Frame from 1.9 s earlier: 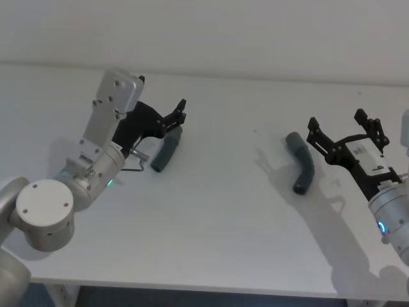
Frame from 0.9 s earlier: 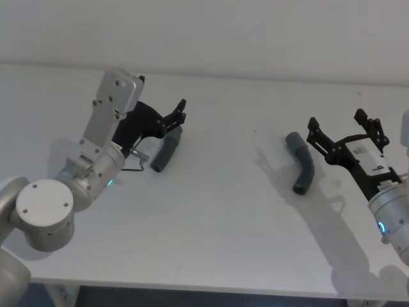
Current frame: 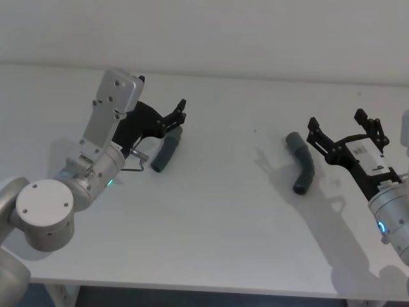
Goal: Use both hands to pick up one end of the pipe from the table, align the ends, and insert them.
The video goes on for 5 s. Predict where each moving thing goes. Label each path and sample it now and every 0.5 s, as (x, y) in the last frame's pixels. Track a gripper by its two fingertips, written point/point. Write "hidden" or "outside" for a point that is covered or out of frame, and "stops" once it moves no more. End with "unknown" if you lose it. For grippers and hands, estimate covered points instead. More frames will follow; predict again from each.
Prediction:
robot's left gripper: (144, 79)/(183, 103) (144, 79)/(183, 103) (145, 87)/(183, 110) (144, 102)/(180, 127) (146, 112)/(180, 136) (149, 117)/(183, 140) (150, 120)/(184, 141) (149, 123)/(182, 143) (149, 122)/(182, 143) (149, 126)/(182, 146) (151, 129)/(181, 147)

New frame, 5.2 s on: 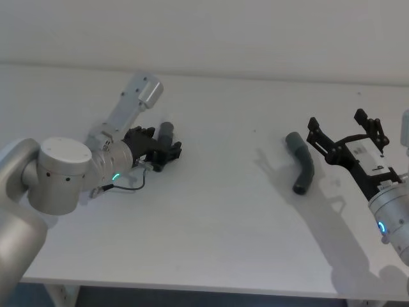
robot's right gripper: (312, 119)/(357, 110) (312, 119)/(357, 110) (311, 122)/(355, 112) (302, 134)/(344, 119) (301, 147)/(341, 131) (301, 144)/(341, 132) (290, 148)/(329, 136) (283, 151)/(322, 139) (282, 154)/(321, 143) (281, 157)/(320, 146) (280, 159)/(318, 149)

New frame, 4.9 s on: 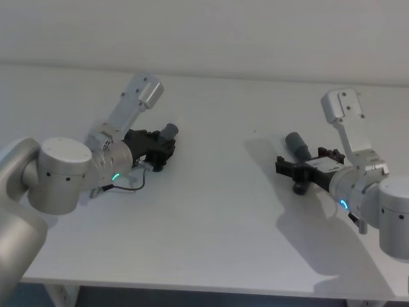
gray hose with white connector: (163, 143) (163, 143) (163, 143) (163, 143) (164, 143) (169, 133) (178, 115) (187, 106) (194, 111) (203, 120) (210, 125)
gray hose with wide socket: (305, 162) (305, 162) (305, 162) (297, 165) (296, 164) (297, 153) (299, 141) (302, 140) (304, 143) (302, 144) (299, 147)
robot's left gripper: (159, 136)/(171, 143) (159, 136)/(171, 143) (159, 136)/(171, 143) (159, 136)/(171, 143) (159, 136)/(171, 143) (166, 126)/(177, 134) (176, 100)/(187, 111) (188, 93)/(196, 107) (196, 102)/(202, 117) (205, 113)/(208, 129) (214, 117)/(216, 134)
robot's right gripper: (280, 159)/(318, 149) (279, 162)/(317, 153) (283, 163)/(311, 156) (292, 161)/(302, 159) (292, 161)/(302, 159) (292, 150)/(301, 147) (293, 134)/(302, 130) (297, 138)/(305, 131) (298, 146)/(305, 137) (296, 147)/(302, 138) (291, 152)/(297, 142)

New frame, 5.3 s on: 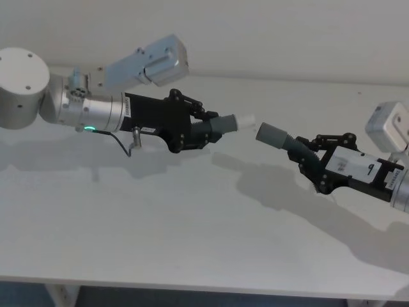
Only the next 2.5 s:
gray hose with white connector: (214, 127) (217, 129) (219, 132) (221, 135) (219, 136) (218, 138)
robot's left gripper: (217, 119)/(219, 136) (220, 121)/(222, 138) (223, 123)/(225, 140) (227, 129)/(228, 145) (226, 133)/(226, 149) (223, 132)/(224, 148)
robot's right gripper: (290, 152)/(296, 142) (288, 148)/(294, 139) (287, 146)/(293, 137) (285, 144)/(292, 134) (284, 147)/(290, 136) (285, 148)/(291, 138)

